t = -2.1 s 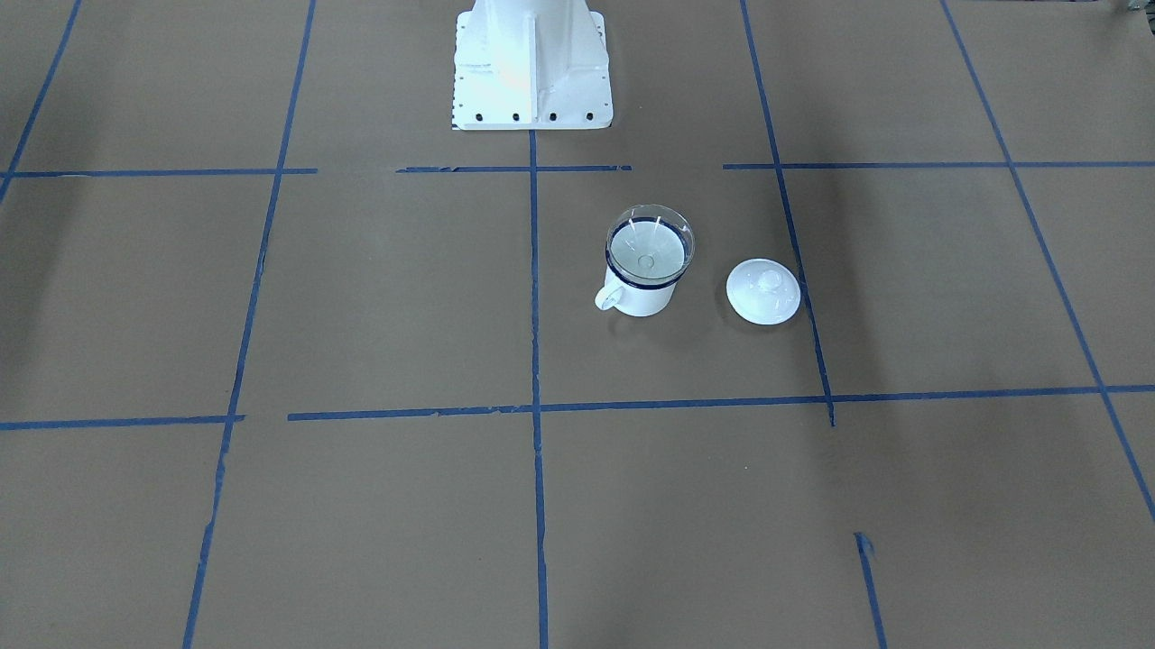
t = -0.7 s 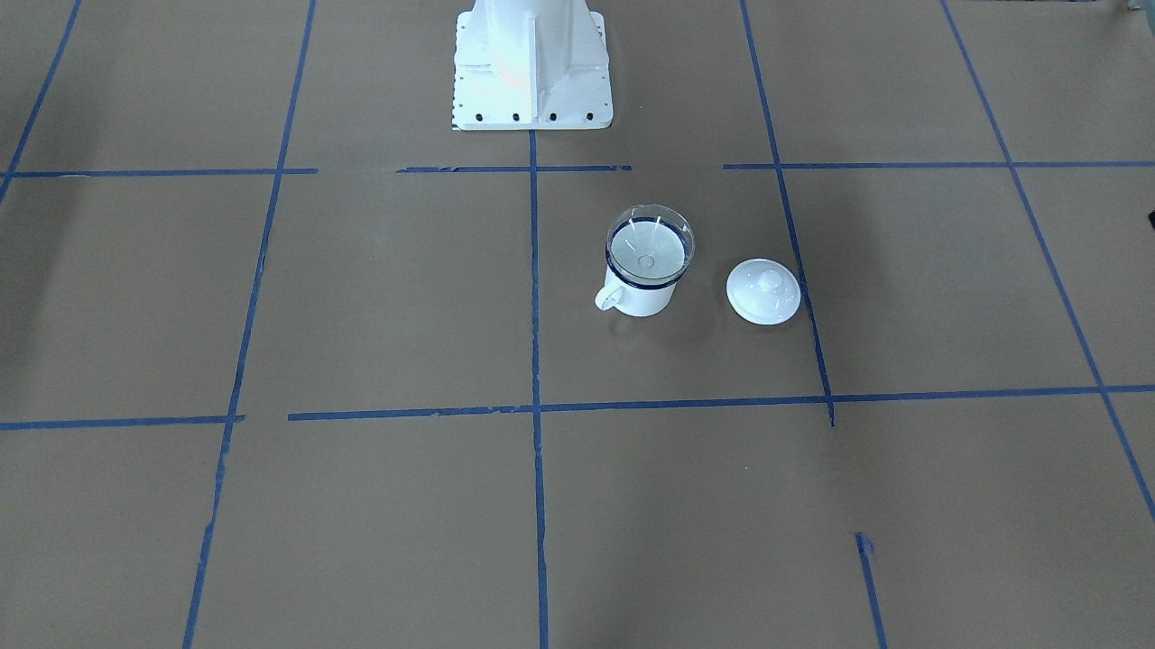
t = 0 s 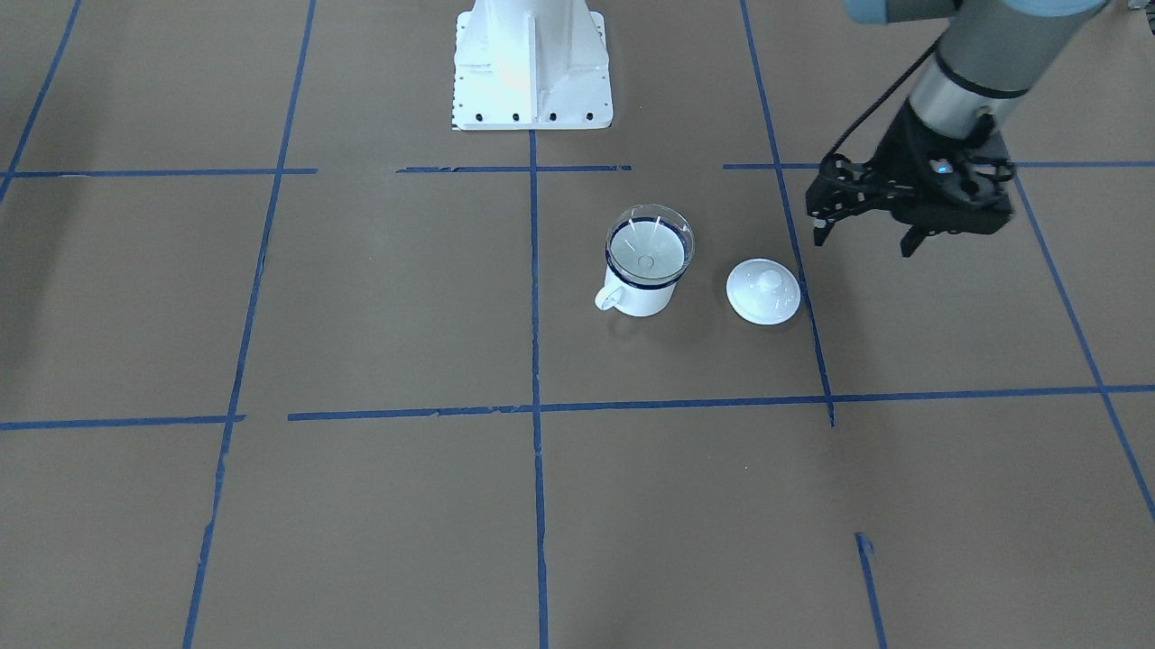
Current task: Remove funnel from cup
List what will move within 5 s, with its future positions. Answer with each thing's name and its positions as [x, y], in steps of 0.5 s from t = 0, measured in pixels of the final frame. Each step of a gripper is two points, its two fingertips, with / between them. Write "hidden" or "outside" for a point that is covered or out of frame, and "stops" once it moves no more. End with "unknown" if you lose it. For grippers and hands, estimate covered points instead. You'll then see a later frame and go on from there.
clear plastic funnel: [648, 254] [648, 254] [648, 254] [648, 254] [647, 253] [646, 249] [645, 246] [651, 251] [668, 270] [684, 288] [720, 354]
robot's left gripper: [902, 253]/[822, 242] [798, 250]/[726, 242] [743, 250]/[682, 245] [719, 253]/[677, 250] [703, 254]/[673, 251] [690, 253]/[682, 252] [687, 250]/[684, 250] [689, 230]/[687, 230] [727, 210]/[724, 210] [740, 252]/[737, 251] [773, 372]/[770, 371]

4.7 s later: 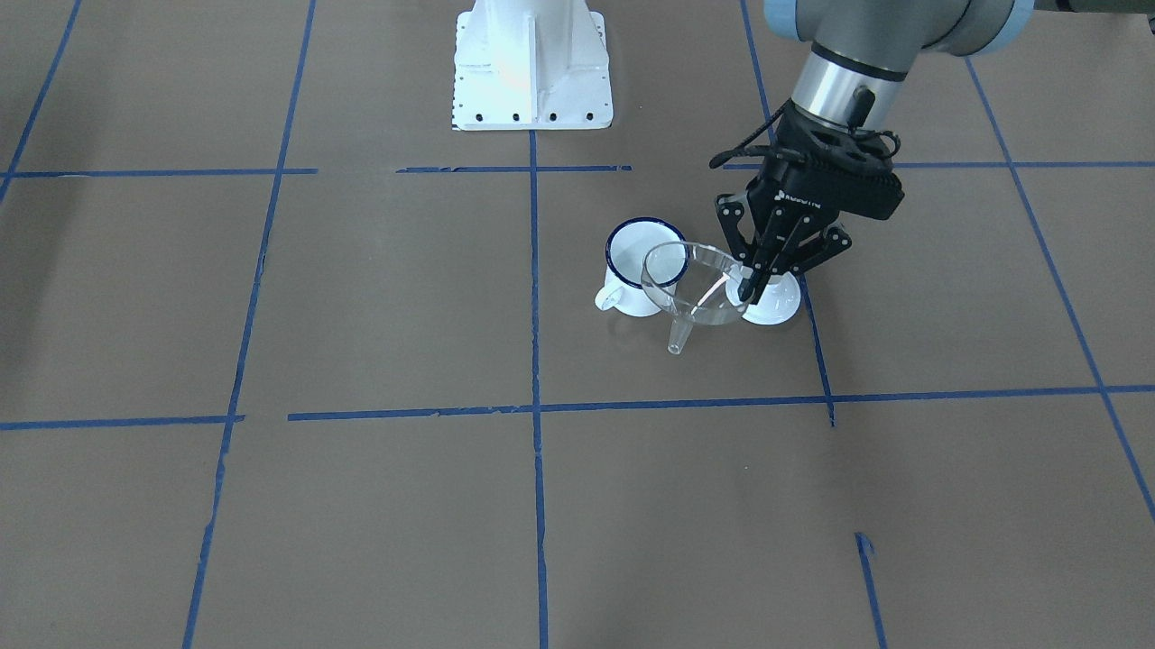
clear plastic funnel: [691, 296] [742, 398] [764, 443] [764, 445] [765, 447] [766, 450] [768, 453] [768, 454] [775, 456] [784, 457] [794, 460]
robot's left gripper: [749, 301]/[745, 300] [795, 411]/[792, 410] [809, 443]/[806, 442] [798, 433]/[796, 433] [804, 437]/[802, 437] [811, 444]/[808, 444] [812, 447]/[809, 447] [833, 444]/[788, 441] [836, 436]/[770, 429] [848, 404]/[781, 391] [869, 340]/[807, 320]

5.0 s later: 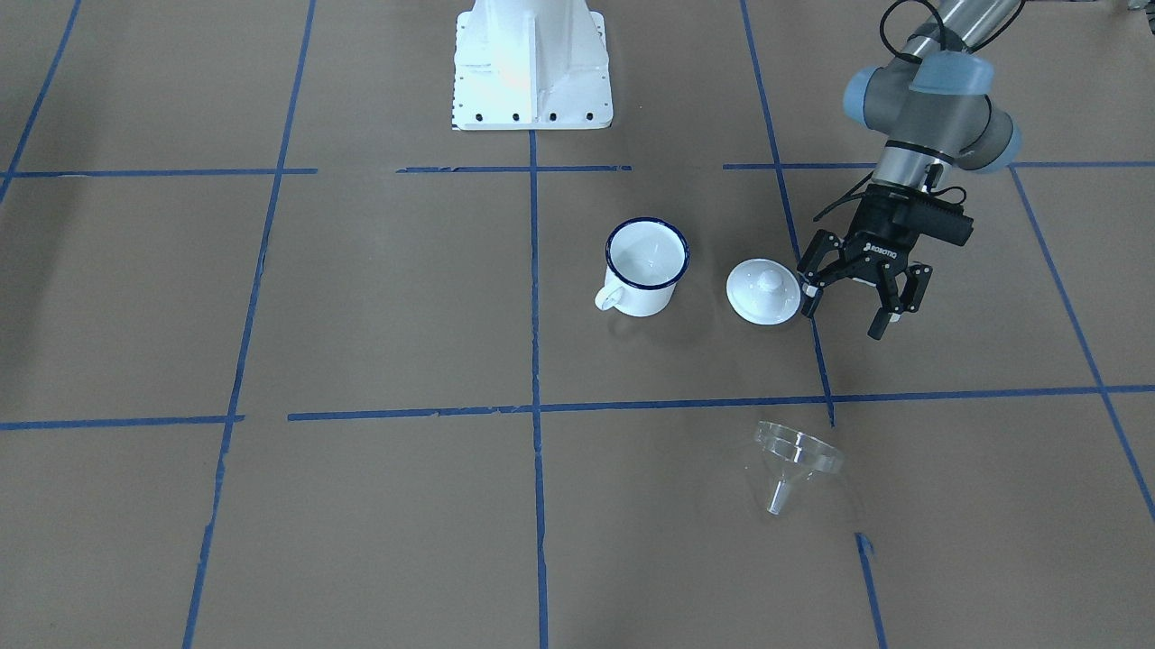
white round lid: [763, 292] [763, 292] [763, 292] [763, 292] [763, 292] [763, 292] [763, 292] [763, 292] [763, 292] [766, 275] [769, 257]
robot's left gripper: [869, 340]/[807, 320] [858, 295]/[795, 279] [824, 290]/[758, 286] [822, 308]/[759, 309] [817, 305]/[756, 305] [813, 296]/[754, 296] [797, 288]/[747, 287] [791, 285]/[749, 284] [791, 286]/[754, 285] [783, 286]/[758, 285] [782, 271]/[759, 271]

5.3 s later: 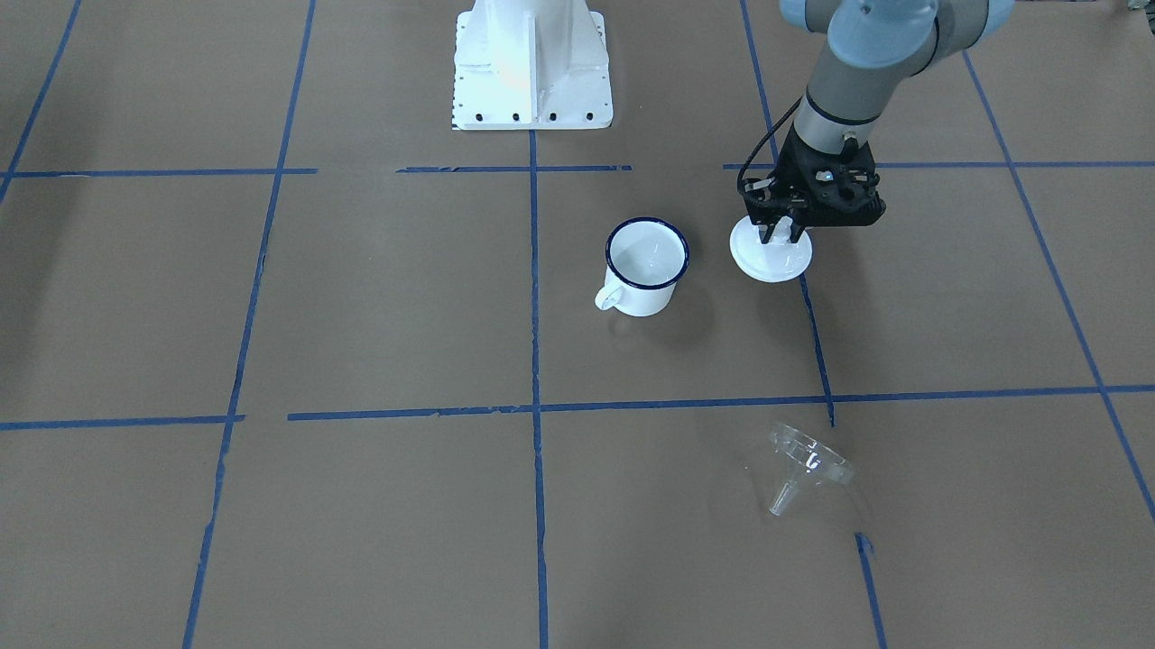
white round lid: [771, 247] [721, 221] [678, 212] [653, 242] stops
robot's left gripper: [789, 240]/[764, 241] [757, 196]/[730, 197] [693, 198]/[667, 200] [672, 233]/[647, 235] [672, 240]/[648, 241] [671, 240]/[646, 241] [669, 239]/[644, 240] [674, 237]/[635, 239] [688, 232]/[622, 234] [719, 231]/[648, 228] [904, 301]/[821, 284]

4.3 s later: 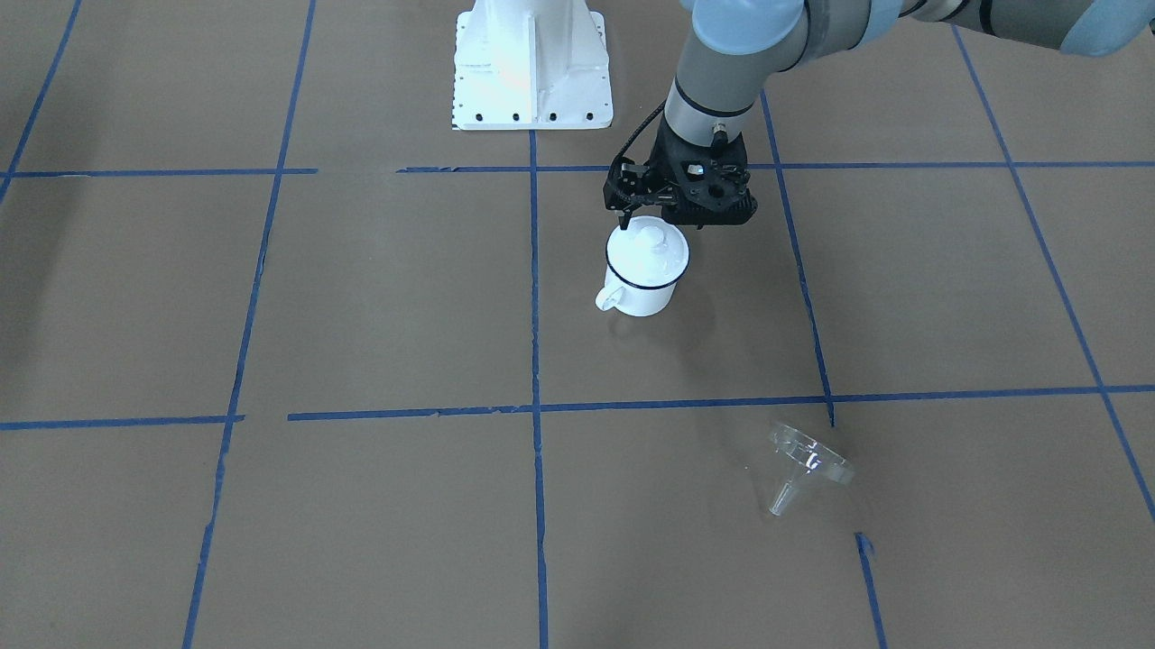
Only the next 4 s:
robot's left gripper: [695, 227]/[627, 227] [802, 266]/[724, 254] [1058, 332]/[972, 310] outside outside outside stops

